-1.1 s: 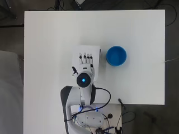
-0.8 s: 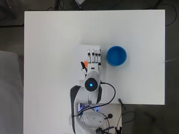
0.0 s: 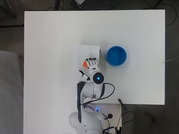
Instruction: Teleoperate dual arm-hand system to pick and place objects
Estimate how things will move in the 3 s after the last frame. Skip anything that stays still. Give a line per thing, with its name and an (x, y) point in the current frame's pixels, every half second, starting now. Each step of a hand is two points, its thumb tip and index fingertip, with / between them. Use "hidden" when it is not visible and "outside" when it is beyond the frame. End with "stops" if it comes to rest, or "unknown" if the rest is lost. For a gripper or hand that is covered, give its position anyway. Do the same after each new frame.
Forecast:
orange cube: (86, 64) (89, 61) (108, 52) (119, 52) (124, 54) (121, 56) (118, 59)
five-fingered robot hand: (79, 70)/(86, 58) (88, 64)/(92, 57) (106, 55)/(111, 49) (117, 55)/(122, 50) (118, 55)/(124, 49) (103, 55)/(112, 45) (89, 55)/(99, 41)

